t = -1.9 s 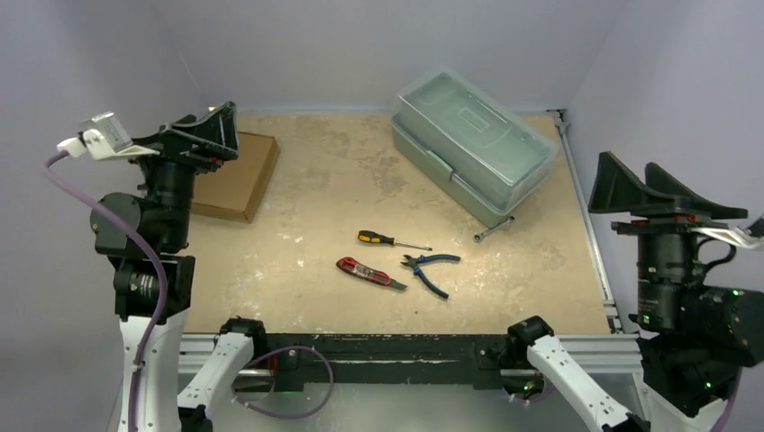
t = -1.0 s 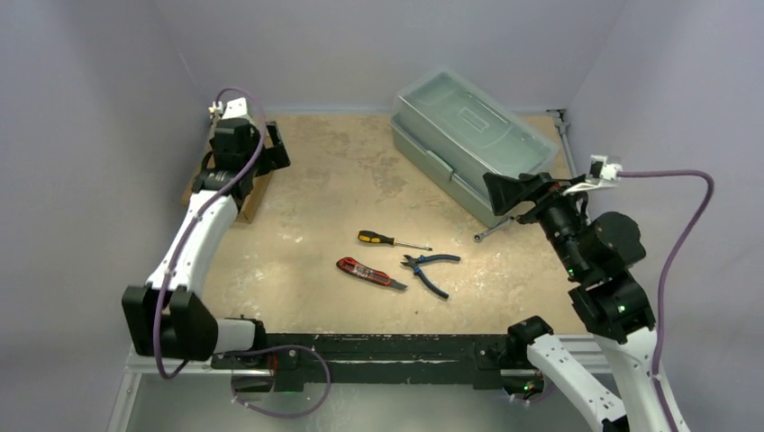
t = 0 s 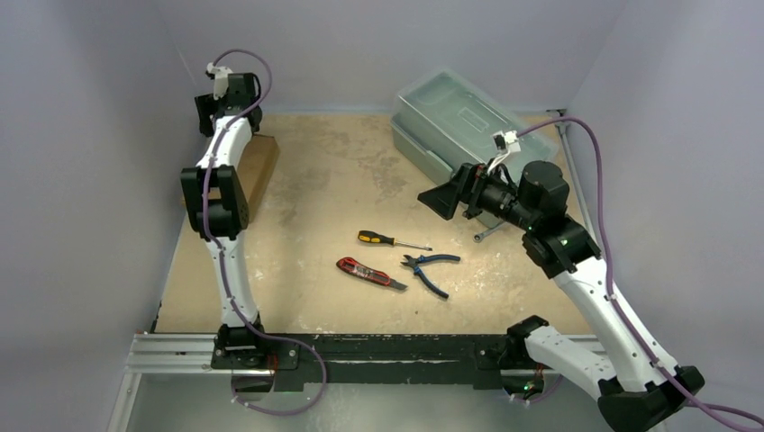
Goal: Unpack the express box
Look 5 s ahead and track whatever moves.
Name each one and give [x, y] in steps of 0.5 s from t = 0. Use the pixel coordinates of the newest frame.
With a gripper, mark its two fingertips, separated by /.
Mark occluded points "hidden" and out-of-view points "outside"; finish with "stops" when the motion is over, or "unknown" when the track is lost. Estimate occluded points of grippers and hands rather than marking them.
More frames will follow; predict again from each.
brown cardboard box: [234, 175] [234, 175] [234, 175] [234, 175] [258, 199] [289, 226] [290, 227] [290, 227] [284, 214] [290, 206] [296, 201]
robot's left gripper: [203, 128]/[224, 122] [206, 135]/[214, 134] [196, 135]/[204, 134] [195, 139]/[202, 138] [221, 162]/[226, 159] [282, 185]/[291, 178] [253, 177]/[272, 169] [266, 169]/[282, 165] [283, 170]/[295, 168] [259, 183]/[272, 175] [264, 200]/[273, 189]
robot's right gripper: [420, 194]/[443, 189] [422, 197]/[445, 193] [420, 200]/[442, 196] [420, 200]/[442, 195] [422, 204]/[443, 197] [400, 207]/[420, 201] [318, 253]/[344, 255] [300, 236]/[322, 242] [314, 214]/[325, 219] [328, 194]/[351, 196] [308, 226]/[330, 228]

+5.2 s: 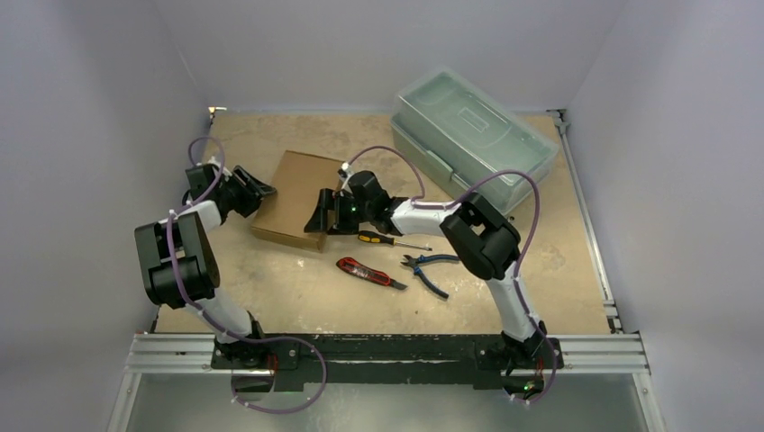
brown cardboard box: [298, 200] [325, 195] stops
robot's left gripper: [268, 200]/[276, 190] [296, 211]/[307, 202] [295, 221]/[307, 212] [294, 222]/[302, 215] [291, 216]/[297, 209] [305, 238]/[312, 229] [279, 218]/[293, 206] [273, 193]/[290, 184] [266, 204]/[286, 195] [266, 214]/[286, 206] [270, 214]/[289, 207]
robot's right gripper: [307, 229]/[328, 232] [338, 210]/[364, 211] [345, 210]/[371, 208] [335, 220]/[359, 217] [302, 207]/[327, 202] [271, 203]/[297, 196] [291, 186]/[323, 173] [379, 247]/[410, 230] [352, 291]/[375, 268] [341, 289]/[363, 266] [348, 284]/[357, 278]

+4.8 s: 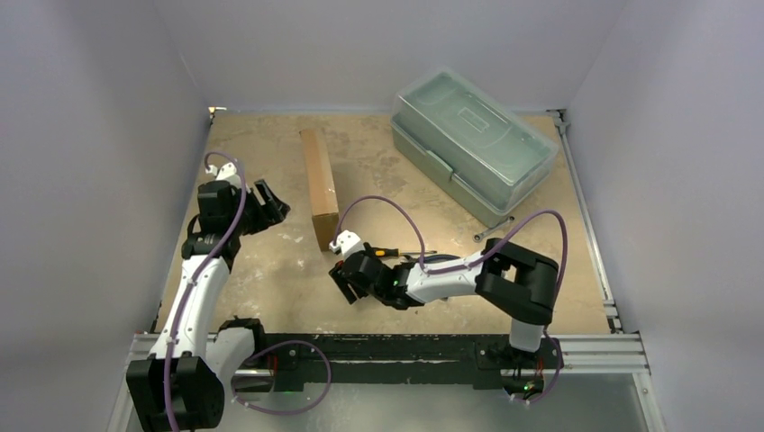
red utility knife: [369, 273] [364, 283] [377, 268] [409, 228] [426, 225] [430, 228] [417, 225] [414, 219] [411, 211] [408, 209] [411, 224]
robot's left gripper: [269, 215]/[288, 207] [267, 215]/[288, 207] [244, 166]/[273, 157] [307, 160]/[333, 168] [389, 219]/[413, 247] [393, 217]/[419, 238] [399, 233]/[418, 248] [412, 241]/[421, 245] [412, 234]/[415, 236] [408, 233]/[410, 235] [406, 249]/[406, 252]
robot's right gripper: [344, 287]/[363, 271] [346, 288]/[355, 281] [349, 269]/[358, 264] [400, 218]/[411, 218] [421, 213]/[431, 215] [424, 213]/[431, 218] [411, 211]/[418, 216] [411, 210]/[418, 214] [399, 207]/[421, 214] [401, 223]/[429, 218] [399, 228]/[418, 211]

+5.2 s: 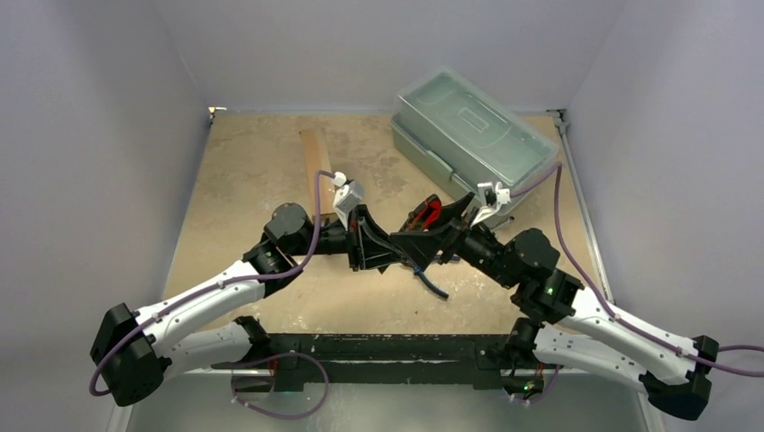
brown cardboard box: [321, 190] [321, 190] [321, 190] [321, 190] [321, 190] [321, 190] [323, 190] [327, 190] [333, 192] [339, 194] [342, 195]
red utility knife: [412, 230] [413, 235] [413, 240] [432, 234] [435, 238] [436, 243] [430, 245] [413, 240] [389, 226] [364, 213] [348, 208]
robot's left gripper: [407, 253]/[407, 256] [407, 258]/[407, 261] [404, 256]/[403, 267] [374, 215]/[387, 225] [301, 170]/[341, 165] [306, 160]/[342, 158] [304, 162]/[338, 162] [313, 171]/[339, 175] [329, 178]/[350, 184] [333, 179]/[353, 185] [335, 179]/[355, 185]
robot's right gripper: [391, 234]/[408, 214] [393, 231]/[400, 214] [392, 223]/[394, 220] [412, 217]/[416, 216] [413, 225]/[418, 223] [420, 225]/[424, 223] [413, 230]/[418, 229] [403, 232]/[408, 231] [382, 221]/[386, 217] [341, 211]/[344, 205] [314, 206]/[317, 200]

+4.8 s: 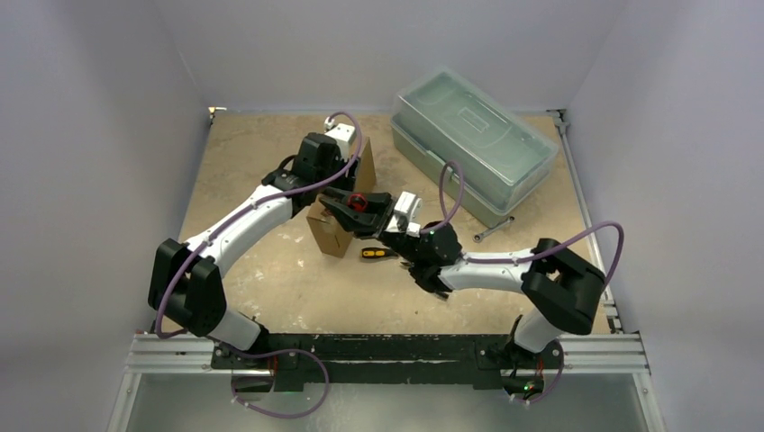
robot's right gripper: [322, 198]/[326, 191] [310, 211]/[314, 205] [308, 209]/[312, 202] [309, 206]/[312, 199] [309, 205]/[312, 199] [311, 205]/[314, 198] [315, 205]/[318, 198] [316, 205]/[319, 199] [316, 202]/[319, 196] [323, 206]/[327, 201] [335, 210]/[339, 205]

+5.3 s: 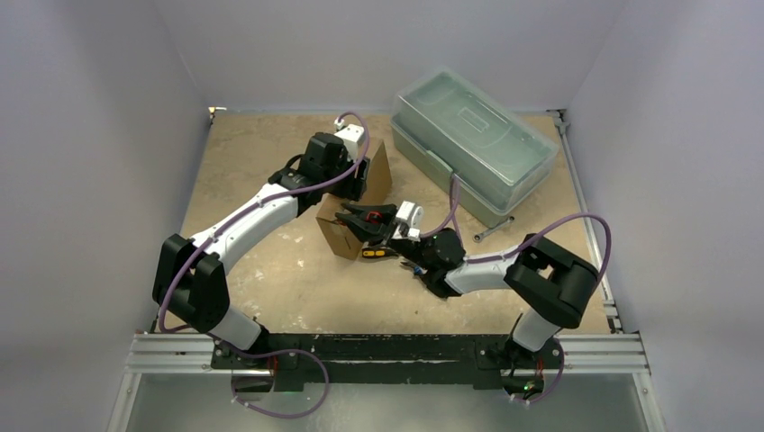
brown cardboard box: [355, 197] [355, 197] [358, 197] [357, 197] [349, 195] [347, 196] [347, 196] [347, 198] [347, 224] [348, 231] [347, 230]
red utility knife: [364, 217] [365, 215] [365, 214] [368, 212] [378, 205] [426, 225] [436, 245] [438, 245] [433, 223] [419, 196] [426, 178]
robot's left gripper: [345, 180]/[364, 187] [345, 180]/[364, 187] [349, 180]/[367, 186] [349, 181]/[367, 187] [342, 179]/[360, 186] [339, 181]/[362, 193] [347, 162]/[377, 175] [354, 173]/[373, 182] [358, 208]/[370, 226] [358, 206]/[376, 235] [378, 194]/[396, 216]
robot's right gripper: [339, 212]/[342, 206] [341, 212]/[344, 206] [341, 213]/[344, 207] [338, 208]/[341, 202] [355, 197]/[358, 191] [405, 211]/[409, 207] [419, 233]/[423, 230] [424, 228]/[429, 226] [420, 204]/[426, 204] [413, 166]/[419, 165] [422, 152]/[429, 152]

